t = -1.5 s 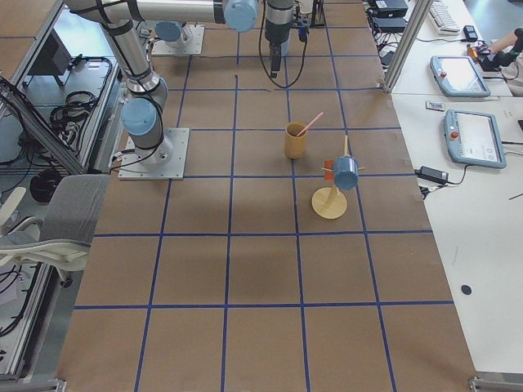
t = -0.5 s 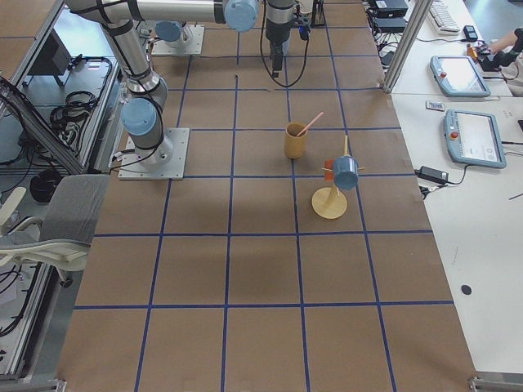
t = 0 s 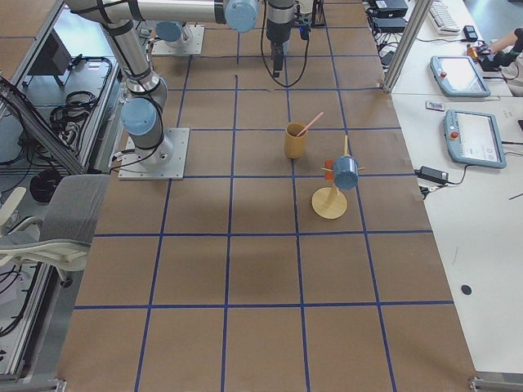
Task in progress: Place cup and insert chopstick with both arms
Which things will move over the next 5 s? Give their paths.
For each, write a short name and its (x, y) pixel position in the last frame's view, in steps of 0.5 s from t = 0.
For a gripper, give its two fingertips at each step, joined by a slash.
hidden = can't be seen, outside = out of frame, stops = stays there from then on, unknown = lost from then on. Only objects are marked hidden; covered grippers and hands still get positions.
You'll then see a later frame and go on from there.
robot's left gripper: outside outside outside outside outside outside outside (291, 11)/(292, 20) (290, 27)/(291, 38) (285, 34)/(285, 44) (286, 40)/(286, 41)
robot's right gripper: (274, 60)/(276, 76) (274, 61)/(276, 77) (278, 60)/(280, 76) (282, 59)/(284, 75) (280, 62)/(282, 78) (290, 77)/(289, 94) (307, 102)/(306, 120) (315, 113)/(315, 129) (316, 119)/(316, 126) (314, 118)/(314, 123) (316, 116)/(316, 122)

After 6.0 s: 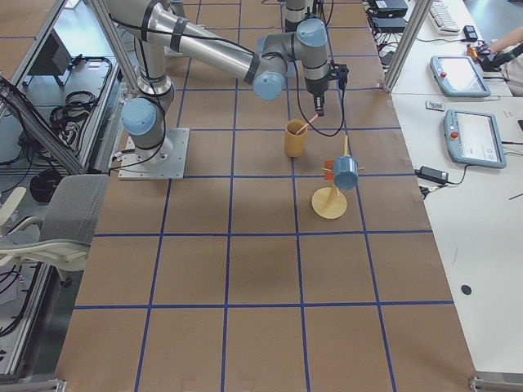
pink chopstick: (304, 128) (305, 128) (305, 113) (304, 91) (305, 65) (297, 54) (287, 54) (283, 58) (283, 64) (288, 71) (288, 71)
robot's left gripper: (291, 61)/(291, 62) (282, 72)/(282, 73) (281, 71)/(282, 76) (294, 42)/(296, 51) (289, 5)/(290, 13) outside/(278, 3) outside outside stops
robot's right gripper: (321, 113)/(321, 115) (324, 110)/(324, 112) (324, 96)/(324, 98) (326, 72)/(326, 74) (326, 43)/(326, 45) (314, 30)/(313, 31) (300, 34)/(300, 35) (295, 39)/(294, 40) (294, 44)/(294, 46) (296, 42)/(294, 48) (300, 36)/(296, 51)

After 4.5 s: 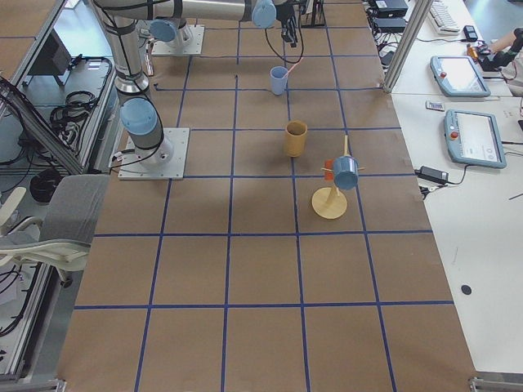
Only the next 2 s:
robot's right gripper: (296, 42)/(294, 48) (300, 36)/(296, 50) (293, 45)/(289, 60) (284, 60)/(286, 75) (279, 60)/(281, 76)

